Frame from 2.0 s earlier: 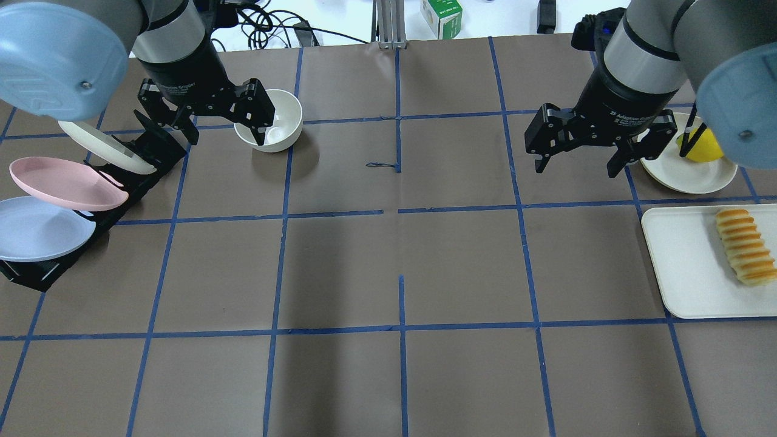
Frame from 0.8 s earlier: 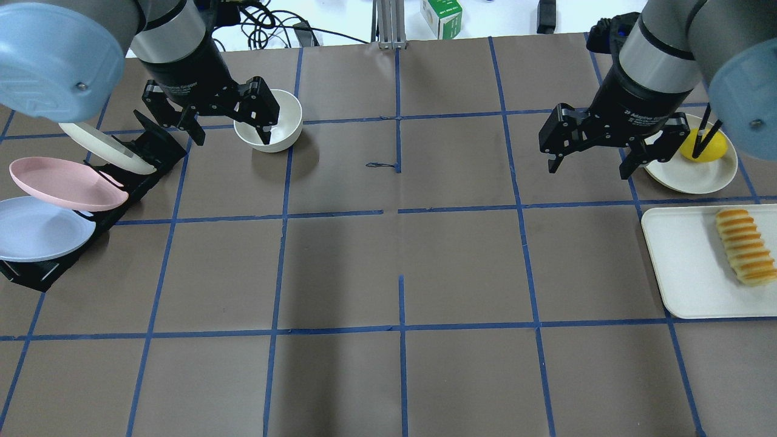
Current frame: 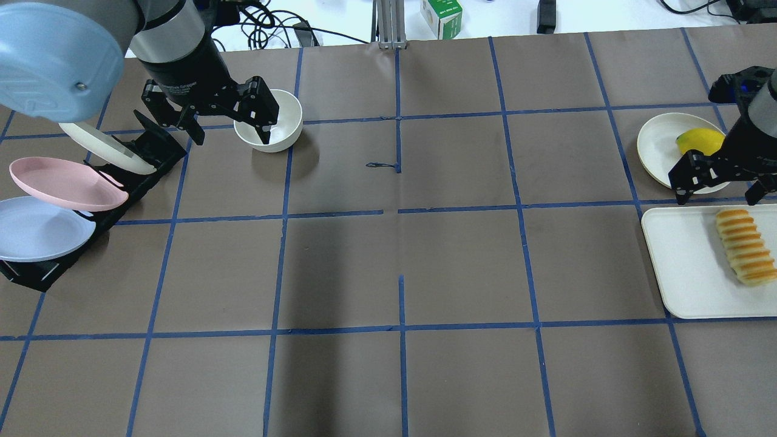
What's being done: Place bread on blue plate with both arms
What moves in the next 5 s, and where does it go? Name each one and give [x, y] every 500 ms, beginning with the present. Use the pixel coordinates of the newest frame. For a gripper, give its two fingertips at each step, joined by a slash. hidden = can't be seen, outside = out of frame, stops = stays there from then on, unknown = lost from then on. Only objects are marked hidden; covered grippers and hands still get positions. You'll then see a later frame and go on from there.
striped bread loaf: [747, 246] [747, 246] [747, 246] [747, 246] [747, 246] [748, 246] [751, 246] [750, 241] [719, 231] [668, 224] [617, 218]
robot's left gripper: [204, 139]/[264, 138] [204, 139]/[265, 138] [204, 139]/[265, 138] [204, 140]/[265, 138] [204, 140]/[265, 138] [204, 139]/[265, 138] [204, 139]/[264, 138] [177, 129]/[238, 125] [51, 133]/[112, 117] outside outside
robot's right gripper: [681, 199]/[746, 200] [711, 208]/[769, 205] [729, 221]/outside [726, 235]/[772, 233] [717, 243]/[761, 241] [716, 245]/[756, 244] [735, 245]/[746, 245] [742, 239]/[752, 239] [701, 222]/[710, 223] [655, 204]/[665, 205] [608, 198]/[617, 199]

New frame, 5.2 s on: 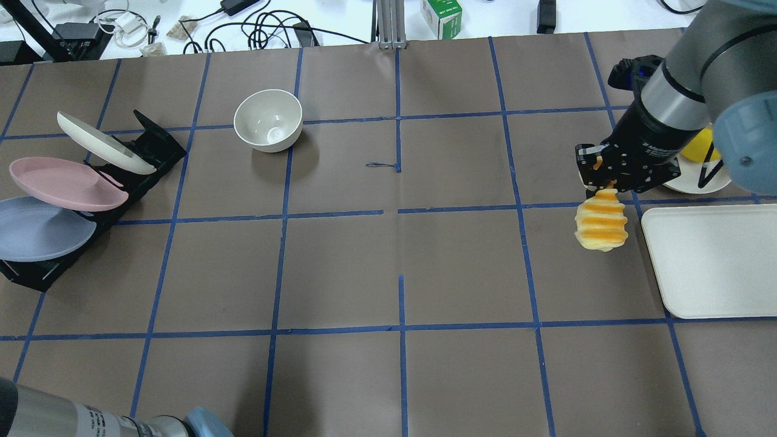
striped bread loaf: [601, 216] [571, 218] [567, 220] [567, 220] [566, 220] [566, 221] [566, 220] [565, 215] [564, 210] [562, 205] [535, 204]
blue plate: [36, 228] [36, 228] [36, 227] [32, 228] [20, 241] [9, 254] [41, 244] [192, 196] [304, 187] [386, 191] [404, 199]
robot's left gripper: outside outside outside outside outside outside outside [128, 204]/[128, 204] [281, 183]/[281, 183] [338, 194]/[338, 194] [360, 201]/[360, 201]
robot's right gripper: [590, 198]/[599, 199] [562, 200]/[571, 201] [559, 201]/[568, 203] [558, 202]/[568, 203] [558, 201]/[568, 203] [558, 202]/[567, 204] [557, 203]/[566, 205] [558, 198]/[567, 199] [556, 193]/[565, 194] [555, 187]/[564, 188] [530, 184]/[538, 185]

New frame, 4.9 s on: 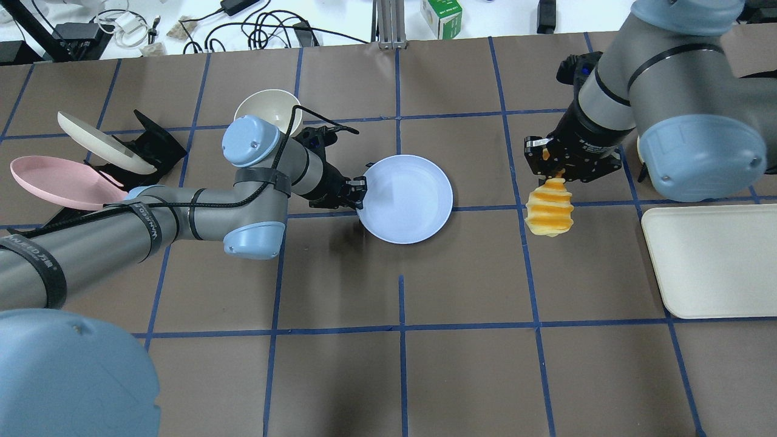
striped bread loaf: [549, 204] [491, 206] [439, 202] [404, 203] [401, 207] [399, 209] [397, 209] stops
robot's left gripper: [357, 202]/[357, 202] [341, 197]/[362, 192] [284, 172]/[333, 170] [243, 140]/[301, 141] [195, 138]/[257, 138] [189, 137]/[251, 137] [187, 136]/[249, 137] [187, 136]/[249, 136] [194, 137]/[255, 135] stops
robot's right gripper: [542, 185]/[550, 187] [485, 188]/[494, 189] [431, 180]/[438, 180] [398, 188]/[405, 188] [398, 197]/[404, 197] [393, 201]/[411, 201] [383, 195]/[424, 195] [415, 167]/[461, 170] [462, 150]/[518, 153] [501, 154]/[564, 156] [529, 153]/[595, 157]

